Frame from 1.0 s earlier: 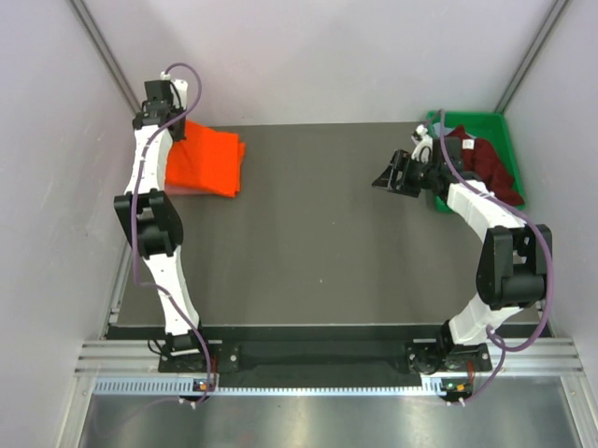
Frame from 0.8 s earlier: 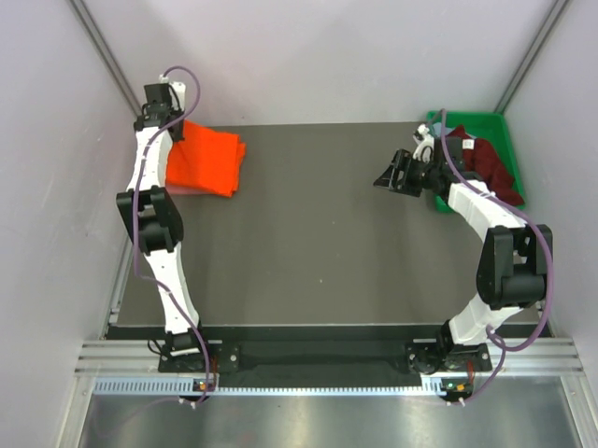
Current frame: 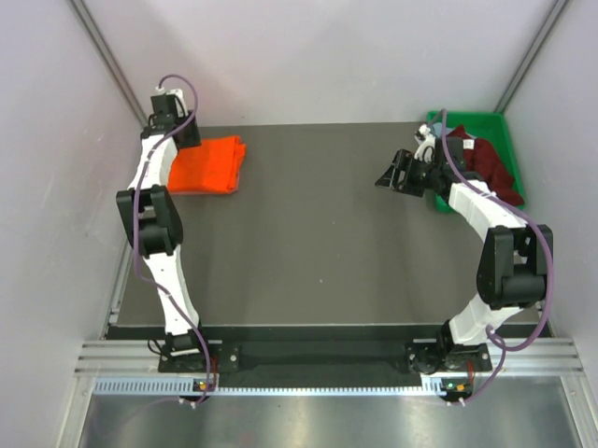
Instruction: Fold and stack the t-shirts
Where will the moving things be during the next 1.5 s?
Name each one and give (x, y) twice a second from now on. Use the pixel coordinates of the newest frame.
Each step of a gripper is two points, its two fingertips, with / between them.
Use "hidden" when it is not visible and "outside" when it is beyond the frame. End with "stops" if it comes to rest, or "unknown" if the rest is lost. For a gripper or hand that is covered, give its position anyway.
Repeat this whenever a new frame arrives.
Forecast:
robot's left gripper: (181, 145)/(197, 142) (221, 147)/(234, 142) (236, 150)/(248, 147) (289, 151)/(312, 159)
robot's right gripper: (377, 184)/(393, 188) (376, 184)/(393, 188) (378, 185)/(397, 190) (393, 178)/(419, 183)

